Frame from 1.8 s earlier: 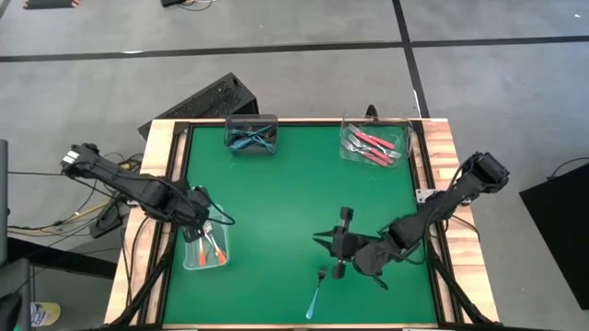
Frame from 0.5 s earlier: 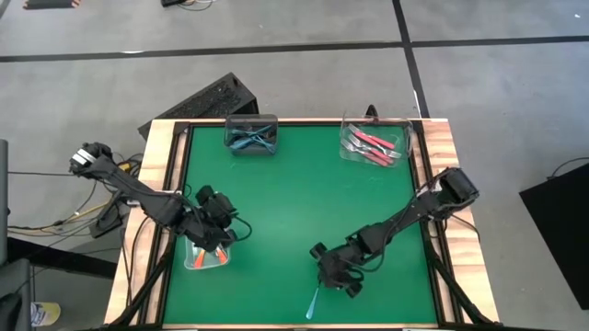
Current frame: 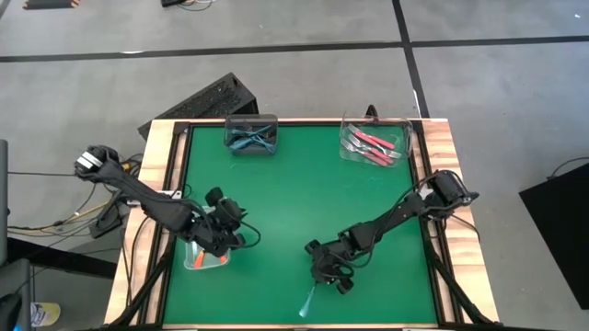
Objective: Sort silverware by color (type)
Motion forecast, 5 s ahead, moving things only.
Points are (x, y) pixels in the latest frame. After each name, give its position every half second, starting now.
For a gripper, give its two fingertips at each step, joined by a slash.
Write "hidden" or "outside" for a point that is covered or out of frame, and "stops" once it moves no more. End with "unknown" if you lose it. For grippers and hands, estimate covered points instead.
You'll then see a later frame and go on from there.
blue-handled fork: (314, 291) (306, 267) (307, 250) (308, 233) (310, 225) (314, 223) (318, 222) (316, 226) (314, 230) (313, 230) (306, 219)
robot's left gripper: (245, 210)/(247, 212) (266, 223)/(266, 225) (296, 228)/(297, 231) (308, 224)/(307, 231) (310, 226)/(307, 233) (314, 229)/(313, 230) (325, 216)/(322, 224) (321, 226)/(319, 229) (322, 226)/(318, 233) (318, 228)/(316, 232) (317, 226)/(317, 226)
robot's right gripper: (320, 282)/(315, 275) (319, 260)/(319, 260) (314, 235)/(314, 235) (322, 237)/(322, 234) (325, 241)/(325, 237) (327, 243)/(327, 239) (330, 248)/(330, 244) (330, 245)/(330, 241) (330, 244)/(330, 241) (331, 249)/(331, 245) (329, 251)/(329, 247)

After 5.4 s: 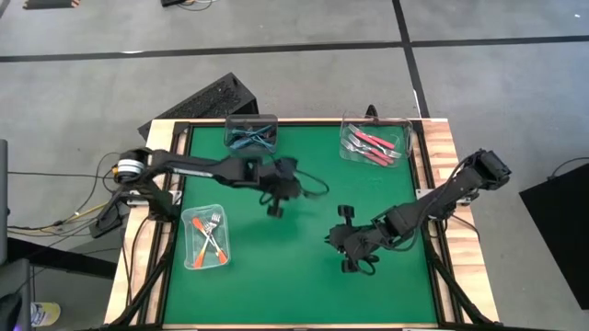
blue-handled fork: (288, 191) hidden (255, 137) stops
robot's left gripper: (300, 193)/(300, 193) (262, 146)/(262, 146) (251, 129)/(251, 129) (248, 122)/(252, 128) (260, 146)/(261, 149) (236, 164)/(236, 165) (233, 165)/(233, 165) (230, 169)/(230, 169) (230, 167)/(230, 167) (234, 174)/(234, 174) (235, 176)/(235, 176)
robot's right gripper: (326, 244)/(326, 240) (324, 239)/(323, 235) (318, 209)/(318, 206) (316, 194)/(317, 191) (341, 181)/(342, 179) (372, 175)/(372, 174) (376, 174)/(376, 172) (374, 179)/(375, 178) (371, 182)/(371, 181) stops

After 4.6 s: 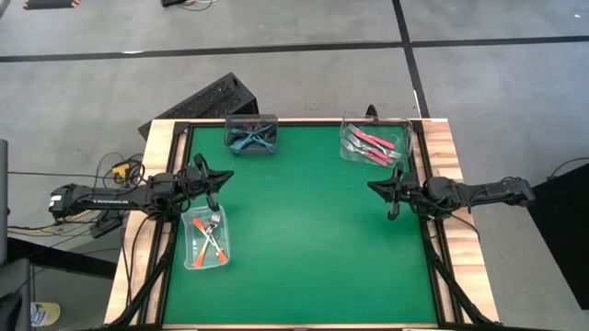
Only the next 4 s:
robot's left gripper: (234, 173)/(234, 173) (234, 174)/(234, 174) (234, 176)/(234, 176) (224, 191)/(224, 191) (232, 188)/(232, 188) (235, 191)/(235, 191) stops

